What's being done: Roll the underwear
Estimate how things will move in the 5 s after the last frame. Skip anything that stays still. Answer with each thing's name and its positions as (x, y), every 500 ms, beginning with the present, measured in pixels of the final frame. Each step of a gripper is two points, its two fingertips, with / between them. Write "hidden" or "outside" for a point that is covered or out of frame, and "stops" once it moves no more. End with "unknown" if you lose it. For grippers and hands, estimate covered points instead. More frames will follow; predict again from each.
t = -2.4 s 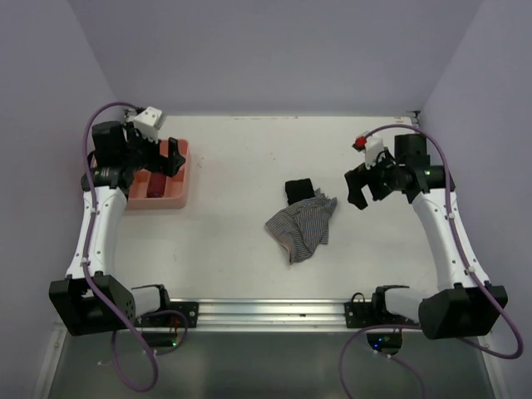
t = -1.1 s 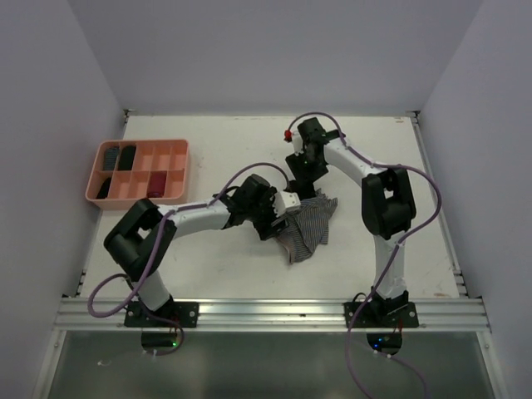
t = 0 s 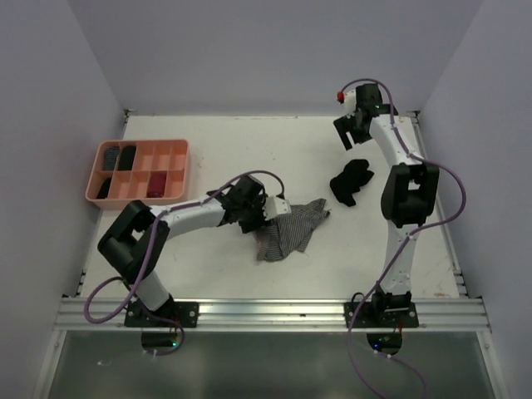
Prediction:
grey striped underwear: (289, 229) (287, 229) (287, 229) (287, 229) (287, 229) (276, 236) (286, 227) (275, 212) stops
robot's left gripper: (254, 214)/(257, 226) (250, 208)/(248, 224) (256, 248)/(247, 261) (262, 252)/(252, 265) (256, 258)/(256, 258) (251, 257)/(251, 257) (249, 207)/(249, 207) (220, 160)/(233, 174) (250, 210)/(252, 223) (251, 248)/(248, 262) (252, 255)/(249, 269)
robot's right gripper: (349, 148)/(370, 137) (314, 177)/(321, 166) (285, 217)/(287, 208) (282, 223)/(284, 214) (284, 220)/(284, 219) (290, 220)/(290, 220) (291, 169)/(291, 169) (285, 156)/(299, 147) (310, 199)/(315, 194) (308, 241)/(312, 235) (311, 253)/(315, 247)

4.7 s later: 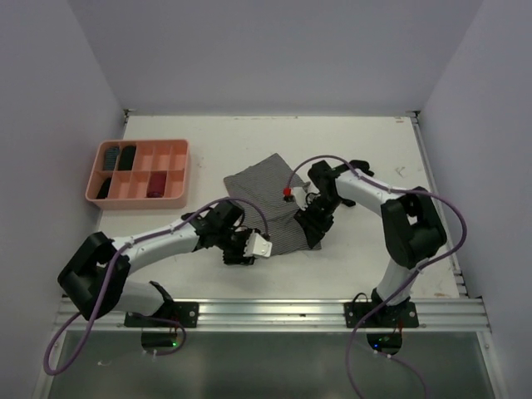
grey striped underwear: (274, 210) (274, 210) (272, 218) (267, 225) (267, 225) (267, 225) (267, 227) (265, 236) (267, 231) (265, 223) (264, 212)
robot's left gripper: (252, 250)/(249, 264) (254, 256)/(251, 266) (247, 261)/(247, 261) (242, 270)/(242, 270) (240, 272)/(240, 272) (239, 273)/(239, 273) (239, 273)/(239, 273) (238, 276)/(238, 276) (231, 245)/(231, 245) (228, 214)/(228, 214) (228, 197)/(228, 197)
robot's right gripper: (310, 247)/(314, 241) (312, 251)/(315, 247) (317, 253)/(317, 253) (317, 263)/(318, 260) (310, 270)/(309, 262) (308, 277)/(307, 269) (307, 274)/(307, 273) (305, 269)/(305, 269) (295, 236)/(295, 235) (286, 206)/(286, 205) (285, 185)/(285, 185)

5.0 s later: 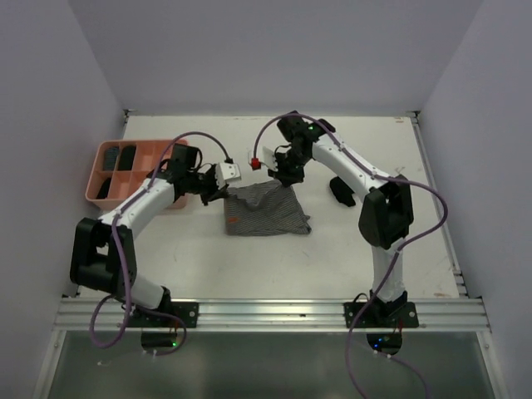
grey striped underwear: (264, 211) (264, 202) (266, 203) (268, 204) (268, 211) (268, 214) (263, 212) (249, 209) stops
robot's left gripper: (229, 195)/(229, 195) (231, 184)/(232, 185) (225, 161)/(232, 173) (239, 217)/(246, 225) (235, 171)/(244, 179) (249, 198)/(254, 210) (241, 212)/(246, 223) (239, 187)/(243, 201) (269, 183)/(273, 196) (281, 192)/(285, 204) (284, 197)/(284, 197)
robot's right gripper: (285, 185)/(285, 185) (287, 184)/(287, 181) (290, 160)/(292, 156) (285, 183)/(285, 183) (294, 234)/(294, 234) (288, 179)/(289, 179) (292, 206)/(293, 206) (293, 199)/(294, 200) (290, 206)/(290, 206) stops

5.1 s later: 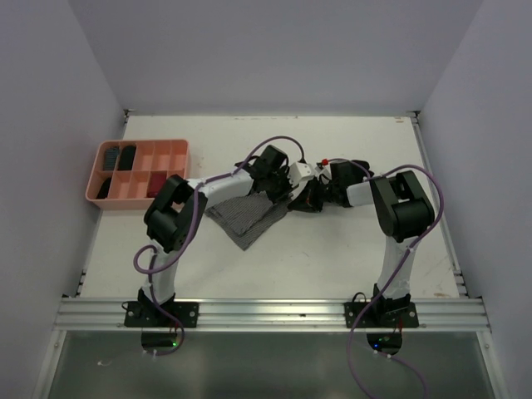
robot's left gripper: (287, 198)/(287, 198) (289, 201)/(289, 201) (291, 204)/(291, 204) (290, 216)/(290, 216) (292, 215)/(292, 215) (292, 215)/(292, 215) (290, 214)/(293, 218) (257, 217)/(259, 224) (244, 231)/(246, 238) (248, 233)/(250, 241) (249, 239)/(249, 239)
robot's right gripper: (289, 206)/(289, 207) (289, 206)/(290, 207) (289, 206)/(290, 207) (291, 206)/(291, 206) (300, 189)/(304, 192) (295, 206)/(301, 209) (295, 207)/(295, 207) stops

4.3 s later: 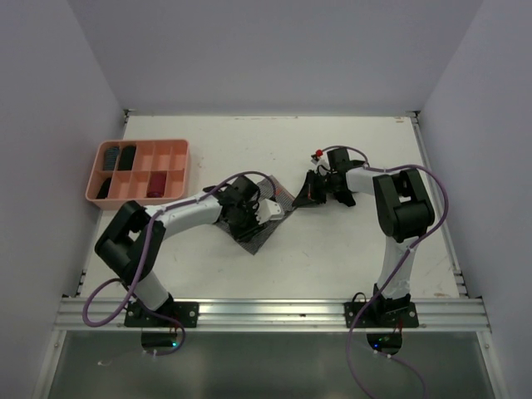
grey striped underwear: (254, 214) (254, 214) (255, 215) (258, 218) (261, 221) (263, 221) (263, 218) (263, 215) (263, 212) stops
robot's left gripper: (247, 233)/(249, 241) (248, 237)/(250, 241) (251, 234)/(251, 234) (262, 240)/(262, 240) (266, 255)/(266, 255) (270, 256)/(270, 256) (271, 255)/(271, 255) (273, 253)/(273, 253) (274, 242)/(274, 242) (274, 239)/(274, 239) (278, 233)/(278, 233)
robot's right gripper: (294, 204)/(294, 205) (294, 204)/(294, 204) (294, 203)/(294, 203) (295, 201)/(295, 202) (296, 196)/(296, 196) (309, 182)/(310, 183) (287, 229)/(287, 229) (284, 235)/(285, 235) (281, 224)/(281, 225) (282, 231)/(282, 231) (281, 230)/(281, 230)

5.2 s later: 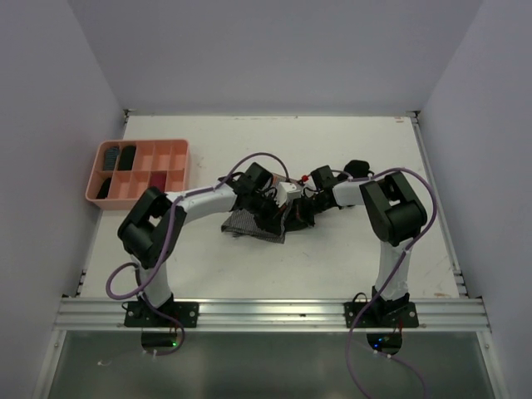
robot's left gripper: (281, 234)/(281, 234) (287, 239)/(287, 239) (287, 239)/(287, 239) (287, 239)/(287, 239) (287, 238)/(287, 240) (290, 235)/(293, 247) (245, 212)/(251, 218) (245, 222)/(249, 225) (233, 192)/(239, 199) (236, 208)/(241, 212) (231, 224)/(231, 224)
robot's right gripper: (281, 230)/(281, 230) (282, 230)/(282, 230) (297, 206)/(299, 207) (288, 189)/(291, 192) (291, 173)/(295, 175) (293, 174)/(296, 175) (275, 180)/(281, 182) (279, 215)/(283, 217) (279, 218)/(283, 220) stops

